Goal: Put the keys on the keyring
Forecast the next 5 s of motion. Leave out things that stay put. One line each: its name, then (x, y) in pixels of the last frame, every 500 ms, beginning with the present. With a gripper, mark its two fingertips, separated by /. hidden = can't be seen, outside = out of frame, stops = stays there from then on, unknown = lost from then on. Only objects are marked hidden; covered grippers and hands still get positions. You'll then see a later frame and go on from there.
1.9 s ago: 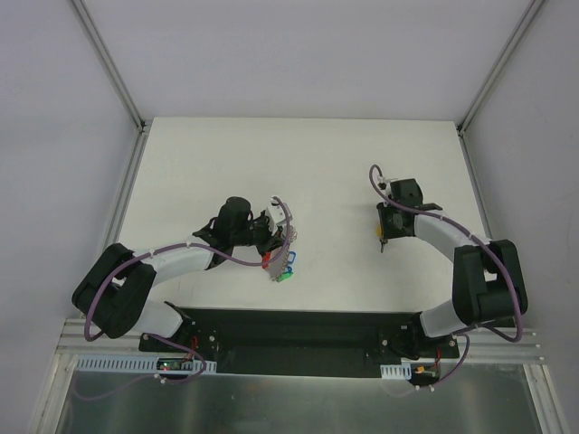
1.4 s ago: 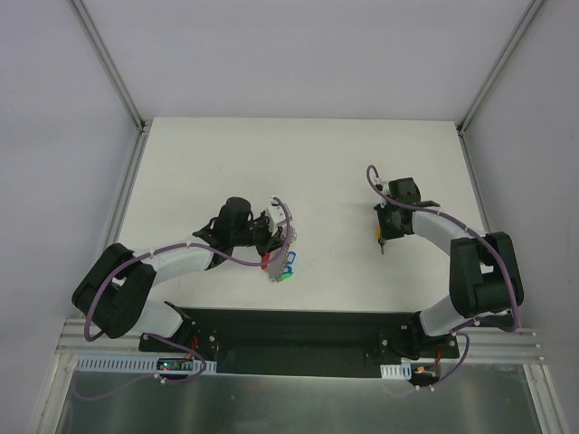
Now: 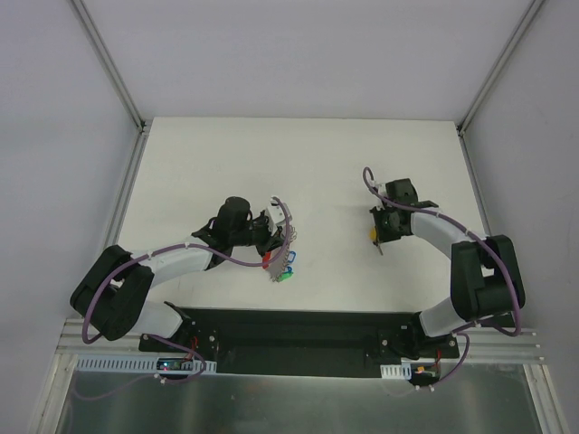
key with yellow tag: (375, 239) (367, 242) (348, 249) hidden (342, 252) (342, 252) (344, 252) (344, 252) hidden (312, 252) hidden
robot's left gripper: (289, 240)/(289, 241) (289, 238)/(290, 239) (287, 238)/(288, 239) (287, 238)/(288, 238) (287, 238)/(287, 239) (287, 238)/(287, 239) (287, 238)/(287, 239) (287, 238)/(287, 239) (287, 242)/(287, 243) (291, 254)/(291, 255) (293, 261)/(293, 262)
robot's right gripper: (378, 239)/(378, 239) (367, 242)/(367, 242) (344, 248)/(344, 248) (340, 253)/(341, 252) (337, 248)/(342, 246) (337, 250)/(340, 249) (336, 253)/(339, 252) (338, 252)/(338, 252) (329, 246)/(329, 246) (313, 254)/(313, 254) (308, 257)/(308, 257)

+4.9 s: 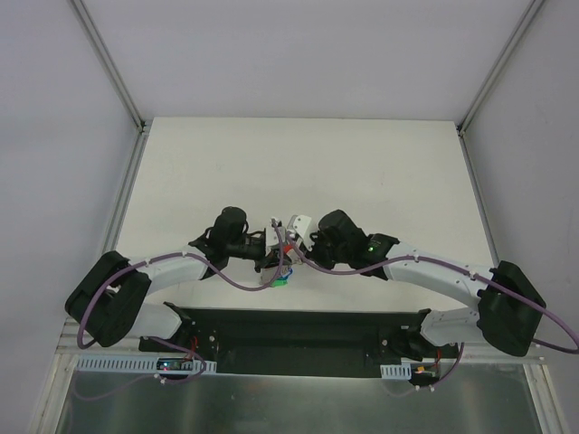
key with yellow tag: hidden (333, 226) hidden (338, 253) (327, 258) (320, 267) (327, 263) (334, 259) (320, 251) (305, 258) (302, 261)
robot's left gripper: (293, 260)/(293, 261) (294, 254)/(294, 255) (292, 249)/(292, 250) (291, 245)/(292, 246) (289, 242)/(289, 243) (287, 239)/(287, 240) (286, 239)/(287, 240) (286, 240)/(286, 241) (288, 244)/(288, 245) (291, 256)/(291, 257) (294, 258)/(294, 259)
robot's right gripper: (308, 257)/(308, 257) (344, 236)/(344, 236) (359, 237)/(359, 237) (345, 251)/(345, 251) (337, 254)/(337, 254) (318, 263)/(318, 263) (336, 266)/(336, 266) (338, 253)/(338, 253) (322, 249)/(322, 249) (309, 255)/(309, 255) (303, 259)/(303, 259)

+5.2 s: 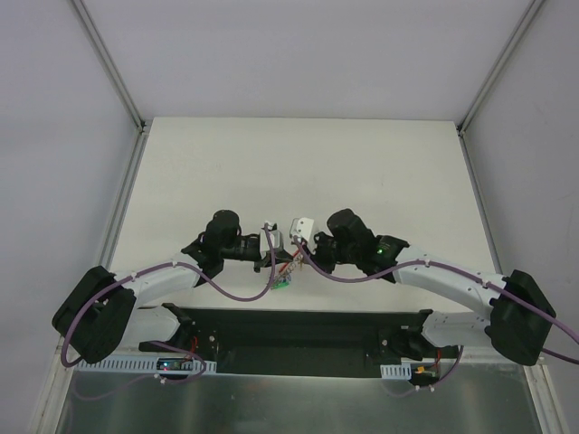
red-handled metal keyring holder: (289, 263) (289, 261) (289, 263) (289, 266) (290, 271) (289, 273) (289, 272) (289, 272) (288, 271) (280, 264) (273, 257)
key with yellow tag: (301, 262) (301, 264) (302, 264) (304, 258) (303, 261) (303, 266) (302, 268) (302, 267) (308, 262) hidden (339, 256)
robot's left gripper: (295, 257)/(295, 258) (294, 253)/(294, 254) (294, 254)/(294, 255) (294, 254)/(294, 255) (294, 257)/(294, 258) (295, 259)/(295, 260) (295, 258)/(295, 260) (296, 259)/(296, 260) (293, 256)/(293, 257) (278, 246)/(279, 247) (265, 242)/(265, 243)
robot's right gripper: (303, 260)/(303, 260) (306, 256)/(306, 256) (302, 267)/(302, 267) (309, 251)/(309, 251) (305, 256)/(305, 256) (306, 261)/(306, 261) (305, 262)/(305, 262) (305, 261)/(305, 261) (308, 260)/(308, 260) (353, 249)/(353, 249) (351, 251)/(351, 251)

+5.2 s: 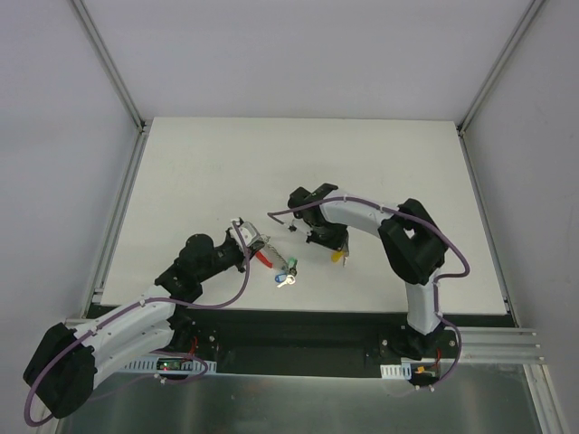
robot's right gripper: (347, 249)/(347, 249) (337, 251)/(338, 248) (336, 246)/(339, 240) (340, 245)/(342, 241) (339, 249)/(341, 245) (339, 249)/(340, 247) (339, 249)/(340, 247) (336, 249)/(337, 247) (336, 248)/(336, 248) (339, 243)/(339, 243) (348, 245)/(348, 245)

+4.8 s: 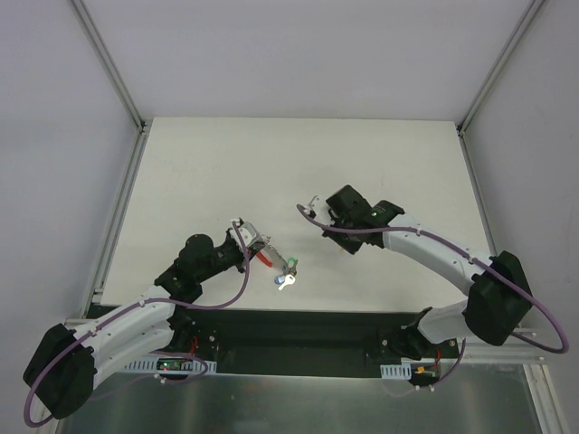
red-handled metal keyring holder: (271, 254) (279, 260) (286, 264) (290, 267) (292, 271) stops
key with yellow tag: (345, 249) (331, 251) (317, 253) (309, 259) (303, 265) (300, 269) stops
robot's left gripper: (265, 242)/(265, 243) (275, 254)/(276, 255) (286, 252)/(286, 253) (288, 258)/(288, 259) (291, 263)/(291, 264) (293, 264)/(293, 265) stops
robot's right gripper: (346, 243)/(346, 243) (337, 249)/(337, 249) (319, 245)/(319, 245) (310, 257)/(310, 257) (304, 264)/(304, 264) stops

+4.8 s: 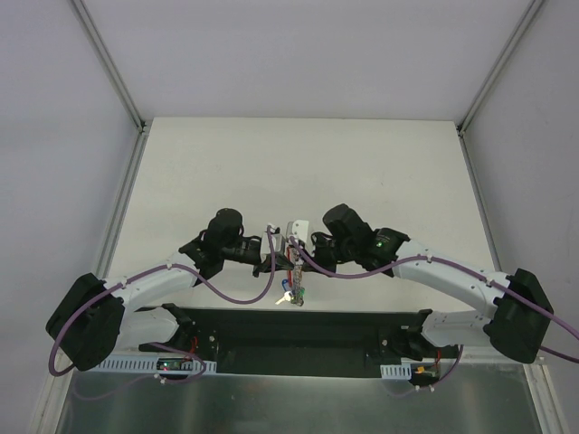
red-handled metal keyring holder: (294, 273) (298, 274) (298, 274) (299, 276) (291, 270) (287, 257) (285, 263) (290, 273) (307, 275) (298, 266) (296, 270)
key with yellow tag: (299, 270) (302, 270) (302, 271) (303, 275) (303, 269) hidden (306, 262) (303, 263) (307, 256) (312, 255) (306, 265)
robot's left gripper: (296, 266)/(296, 267) (298, 264)/(298, 265) (300, 264)/(300, 265) (298, 266)/(298, 267) (288, 254)/(288, 255) (281, 232)/(282, 233) (288, 247)/(288, 247) (295, 259)/(295, 259) (301, 266)/(301, 266) (296, 253)/(297, 254) (297, 258)/(297, 259)
robot's right gripper: (302, 269)/(302, 269) (305, 267)/(305, 267) (304, 266)/(304, 266) (301, 269)/(301, 269) (306, 264)/(306, 264) (308, 260)/(308, 260) (308, 258)/(308, 258) (306, 258)/(306, 258) (309, 251)/(309, 251) (313, 248)/(313, 248) (308, 260)/(308, 260)

